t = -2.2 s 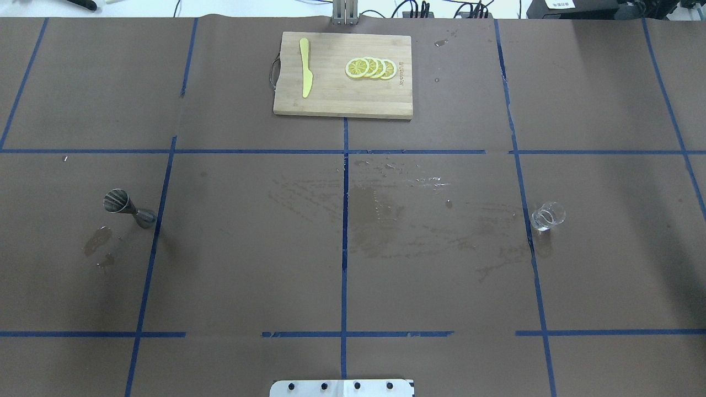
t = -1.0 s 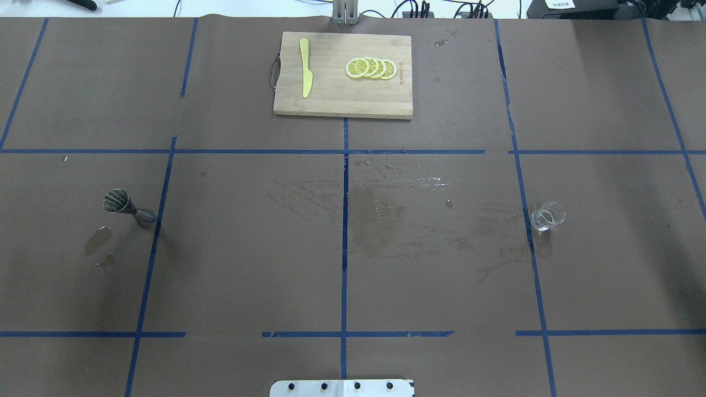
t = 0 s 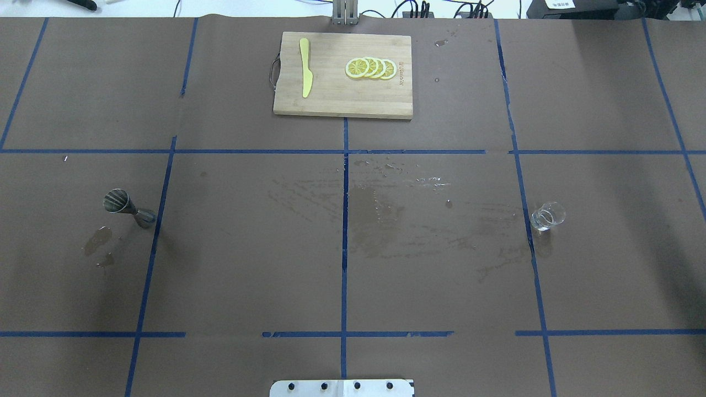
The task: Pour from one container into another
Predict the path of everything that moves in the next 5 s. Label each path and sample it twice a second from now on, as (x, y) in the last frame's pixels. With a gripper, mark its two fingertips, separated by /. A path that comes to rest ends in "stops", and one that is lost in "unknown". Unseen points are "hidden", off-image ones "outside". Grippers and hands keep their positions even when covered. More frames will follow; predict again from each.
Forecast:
robot's left gripper: outside outside outside/(21, 140) (46, 170)/(84, 177) (65, 196)/(105, 197) (58, 206)/(100, 202) (73, 216)/(117, 215) (94, 217)/(138, 217) (106, 218)/(149, 219) stops
robot's right gripper: outside outside outside outside outside stops

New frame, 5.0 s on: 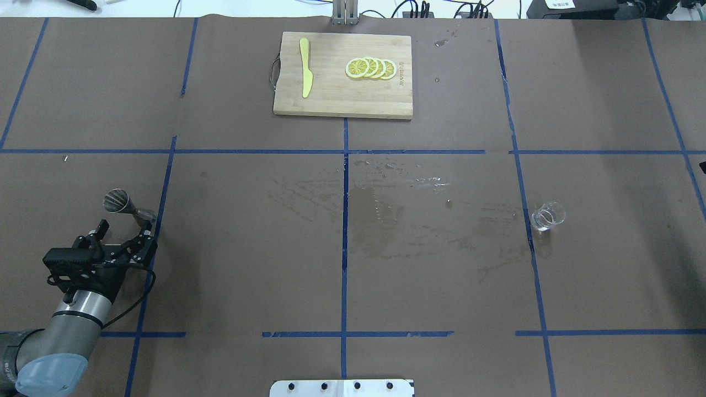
steel double-cone jigger: (129, 208) (129, 208) (129, 208) (128, 210) (129, 213) (131, 207) (130, 200) (128, 197) (116, 184) (112, 178) (109, 174)
robot's left gripper: (110, 219)/(150, 220) (107, 210)/(148, 209) (113, 206)/(150, 206) (121, 204)/(146, 204) (135, 201)/(145, 201) (135, 197)/(145, 197) (135, 194)/(144, 194) (132, 190)/(141, 189) (121, 177)/(130, 176) (116, 171)/(125, 170) (115, 170)/(124, 169)

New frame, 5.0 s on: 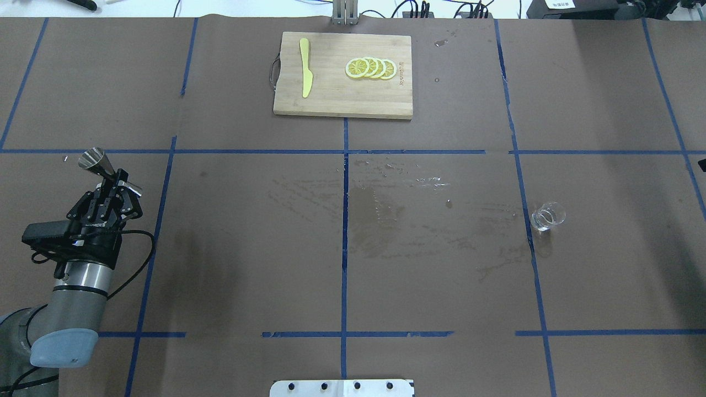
steel double-cone jigger: (109, 174) (109, 174) (109, 174) (110, 175) (109, 174) (110, 171) (117, 168) (143, 168) (161, 168) stops
robot's left gripper: (115, 170)/(124, 169) (115, 170)/(124, 169) (114, 170)/(124, 169) (114, 170)/(124, 169) (112, 170)/(125, 168) (113, 169)/(122, 168) (120, 167)/(130, 167) (149, 166)/(159, 166) (166, 167)/(176, 167) stops
robot's right gripper: (703, 169)/outside (703, 169)/outside (703, 169)/outside (703, 169)/outside (703, 169)/outside (703, 170)/outside (702, 166)/outside (665, 158)/(691, 141) (579, 177)/(611, 167) (550, 215)/(585, 209) (545, 235)/(586, 230)

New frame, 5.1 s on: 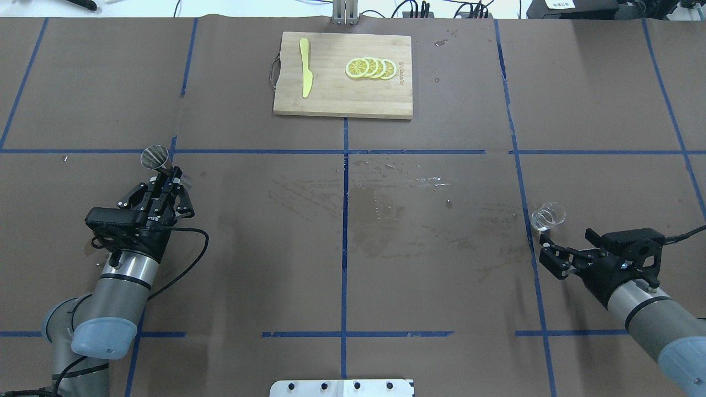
steel double-cone jigger: (164, 167) (167, 167) (167, 167) (167, 167) (167, 166) (168, 165) (171, 165) (190, 161) (232, 157) (267, 164) (291, 162)
small clear glass cup: (548, 216) (548, 216) (548, 216) (548, 216) (548, 216) (546, 216) (542, 212) (521, 187) (476, 147) (434, 123) hidden
robot's left gripper: (169, 167)/(179, 167) (170, 167)/(180, 167) (169, 165)/(179, 166) (170, 165)/(179, 166) (170, 165)/(180, 166) (171, 165)/(181, 166) (173, 164)/(183, 165) (195, 159)/(205, 161) (233, 154)/(243, 157) (267, 159)/(276, 163) (292, 157)/(301, 161)
robot's right gripper: (544, 238)/(586, 233) (528, 238)/(571, 233) (522, 237)/(564, 233) (523, 226)/(563, 223) (522, 216)/(559, 213) (528, 213)/(552, 211) (526, 211)/(548, 209) (507, 181)/(529, 180) (459, 145)/(482, 145) (421, 128)/(447, 126) (396, 125)/(423, 123)

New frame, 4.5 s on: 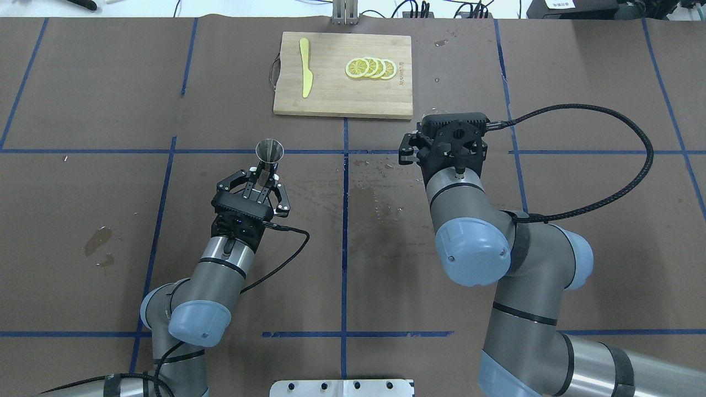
steel double-cone jigger: (268, 164) (292, 162) (316, 160) (330, 160) (333, 161) (334, 162) hidden hidden hidden hidden hidden
small clear glass cup: (432, 122) hidden hidden hidden (385, 118) (383, 117) (380, 116) (377, 114) (374, 114) (371, 113) (369, 113)
robot's left gripper: (268, 159)/(277, 163) (293, 157)/(302, 161) (316, 157)/(325, 161) (328, 159)/(337, 163) (331, 161)/(340, 165) (332, 161)/(341, 165) (336, 161)/(345, 165) stops
robot's right gripper: (420, 127)/(446, 126) (396, 125)/(422, 123) (381, 126)/(407, 121) (374, 122)/(400, 116) (370, 121)/(395, 113) (368, 121)/(393, 112) (366, 120)/(390, 110) (365, 118)/(389, 107) (366, 120)/(389, 107) (369, 122)/(390, 107) (371, 124)/(390, 107)

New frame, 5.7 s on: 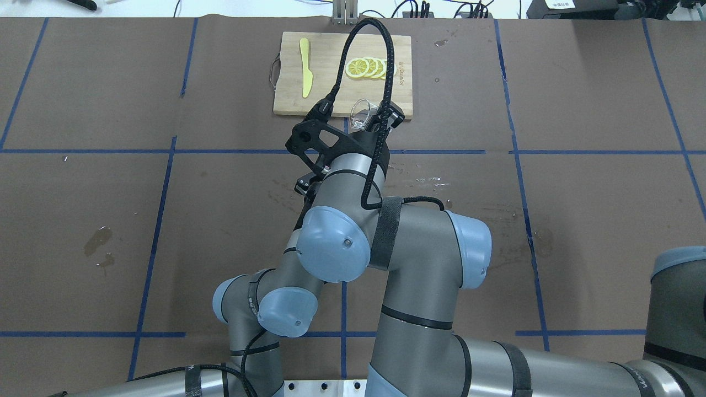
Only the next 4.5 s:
small clear glass cup: (366, 114) (367, 113) (367, 113) (367, 111) (367, 111) (368, 111) (368, 109) (369, 108) (375, 105) (429, 103)
robot's right gripper: (367, 124)/(384, 105) (367, 124)/(382, 103) (369, 124)/(382, 102) (366, 122)/(377, 98) (366, 122)/(377, 98) (368, 121)/(377, 96) (369, 120)/(376, 95) (369, 118)/(377, 93) (366, 116)/(380, 93) (401, 112)/(425, 96)

